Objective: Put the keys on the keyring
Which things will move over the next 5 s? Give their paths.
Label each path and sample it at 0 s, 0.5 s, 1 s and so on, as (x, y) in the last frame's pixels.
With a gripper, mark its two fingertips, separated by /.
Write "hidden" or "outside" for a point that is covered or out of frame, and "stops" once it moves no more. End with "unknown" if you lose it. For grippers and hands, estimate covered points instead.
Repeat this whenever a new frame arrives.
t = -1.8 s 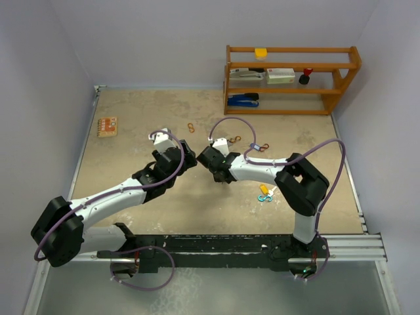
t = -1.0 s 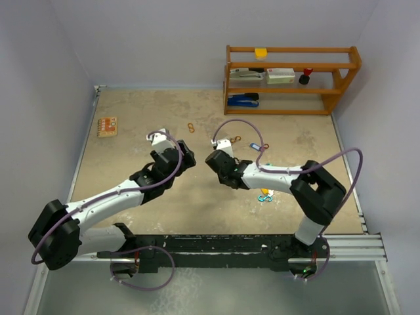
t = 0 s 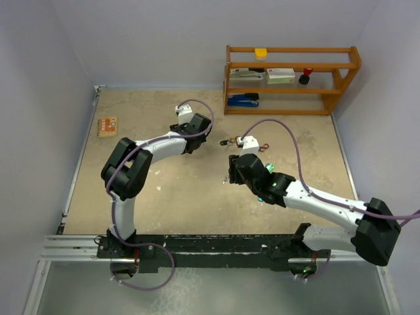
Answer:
robot's left gripper: (180, 141)/(196, 137) (183, 134)/(198, 130) (183, 130)/(196, 127) (186, 128)/(194, 126) (190, 127)/(191, 127) (189, 130)/(189, 130) (180, 133)/(181, 132) (177, 135)/(179, 135) stops
robot's right gripper: (229, 170)/(241, 168) (232, 170)/(244, 168) (232, 170)/(245, 167) (233, 171)/(245, 168) (233, 171)/(245, 168) (233, 173)/(245, 171) (226, 177)/(238, 174) (221, 173)/(234, 171) (218, 176)/(235, 174) (216, 176)/(232, 175) (215, 176)/(232, 176)

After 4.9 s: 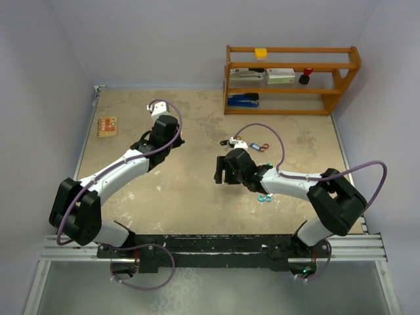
robot's right gripper: (215, 176)/(232, 176) (225, 174)/(241, 175) (223, 173)/(239, 174) (216, 168)/(232, 169) (212, 167)/(226, 168) (211, 168)/(226, 168) (222, 166)/(237, 167) (226, 177)/(237, 179) (223, 179)/(234, 181) (223, 178)/(230, 180) (224, 179)/(229, 180)

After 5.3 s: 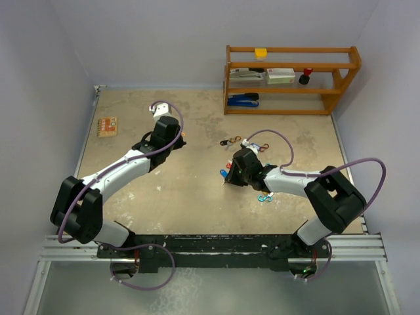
orange S-shaped carabiner: (182, 135) (182, 135) (188, 135) (193, 136) (200, 139) (207, 141) (211, 145) (215, 149) (217, 151) stops
key with solid blue tag: (224, 176) (226, 175) (231, 169) (229, 168) (225, 167) (224, 167) (223, 165) (223, 164) stops
robot's left gripper: (180, 137)/(181, 137) (180, 137)/(181, 137) (185, 137)/(186, 136) (192, 137)/(193, 137) (197, 139)/(198, 139) (207, 142)/(208, 142) (210, 145)/(211, 145) (214, 150)/(215, 150) (215, 153)/(216, 154) stops
robot's right gripper: (225, 179)/(228, 180) (230, 178)/(230, 178) (234, 163)/(234, 163) (228, 165)/(228, 165) (223, 165)/(223, 165) (223, 164)/(223, 164) (223, 163)/(223, 163) stops

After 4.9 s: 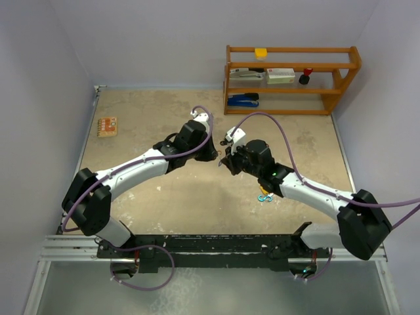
robot's right gripper: (222, 160)/(222, 160) (222, 160)/(222, 160) (221, 159)/(221, 159) (221, 160)/(221, 160) (221, 160)/(221, 160) (221, 160)/(221, 160) (222, 159)/(222, 159) (224, 157)/(224, 157) (223, 154)/(228, 151) (233, 149)/(248, 145) (236, 147)/(248, 146)

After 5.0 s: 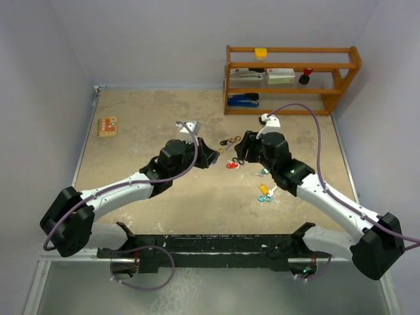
orange S-shaped carabiner: (220, 152) (223, 144) (224, 144) (225, 145) (226, 147) (226, 147) (226, 147) (226, 147) (227, 147) (227, 149) (226, 152)
key with solid blue tag: (216, 159) (223, 149) (224, 150) (224, 151) (223, 153) (225, 153) (225, 153) (225, 153) (225, 153) (226, 154) (227, 157)
robot's left gripper: (218, 153)/(219, 153) (222, 146)/(223, 146) (222, 145)/(223, 145) (223, 146)/(224, 146) (224, 148)/(225, 148) (225, 149)/(226, 149) (225, 149)/(226, 149) (225, 149)/(226, 149) (225, 149)/(226, 150) (223, 149)/(229, 150) (196, 139)/(204, 137)
robot's right gripper: (235, 146)/(247, 146) (230, 145)/(238, 146) (231, 142)/(238, 142) (230, 140)/(237, 141) (226, 143)/(232, 143) (227, 143)/(231, 143) stops

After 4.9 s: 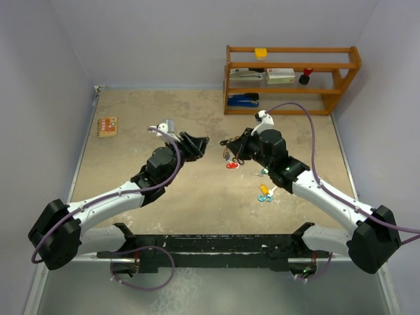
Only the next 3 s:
orange S-shaped carabiner: (226, 152) (227, 152) (229, 164) (235, 178) (240, 190) stops
key with solid blue tag: (227, 157) (227, 159) (230, 169) (236, 180) (241, 188) (245, 190) (245, 190)
robot's left gripper: (200, 139)/(208, 138) (181, 143)/(190, 139) (179, 145)/(188, 141) (178, 146)/(187, 142) (178, 146)/(187, 142) (174, 146)/(188, 139) (168, 140)/(182, 133)
robot's right gripper: (228, 144)/(229, 144) (230, 145)/(230, 145) (231, 157)/(231, 157) (239, 175)/(239, 175) (239, 180)/(241, 180) (234, 165)/(252, 165) (253, 137)/(273, 146)

